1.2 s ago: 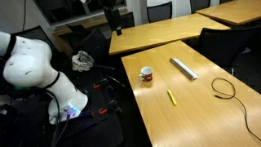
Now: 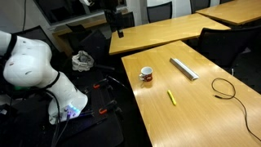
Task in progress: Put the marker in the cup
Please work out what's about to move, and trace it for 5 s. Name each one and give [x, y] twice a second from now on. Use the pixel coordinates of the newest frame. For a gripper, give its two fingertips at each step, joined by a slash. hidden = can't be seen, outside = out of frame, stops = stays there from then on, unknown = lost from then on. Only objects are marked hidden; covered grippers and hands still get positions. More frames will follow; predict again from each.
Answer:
yellow marker: [172, 98] [172, 98] [172, 98] [172, 98] [172, 98] [172, 98] [172, 98] [172, 98] [172, 98] [170, 95] [164, 87]
gripper: [122, 37]/[115, 32] [145, 55]/[131, 52] [157, 59]/[142, 59] [156, 62]/[141, 62] [169, 78]/[154, 78] [176, 84]/[163, 84] [174, 90]/[162, 91] [175, 92]/[164, 93] [174, 95]/[167, 96] [172, 94]/[170, 94] [161, 83]/[159, 83]

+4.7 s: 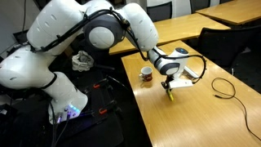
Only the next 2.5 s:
yellow marker: [169, 94] [162, 84] [154, 74] [147, 65] [147, 68] [147, 71]
gripper: [170, 91]/[167, 91] [158, 79]/[156, 80] [150, 71]/[149, 72] [145, 63]/[144, 64] [145, 64]/[143, 65] [147, 64]/[144, 68]

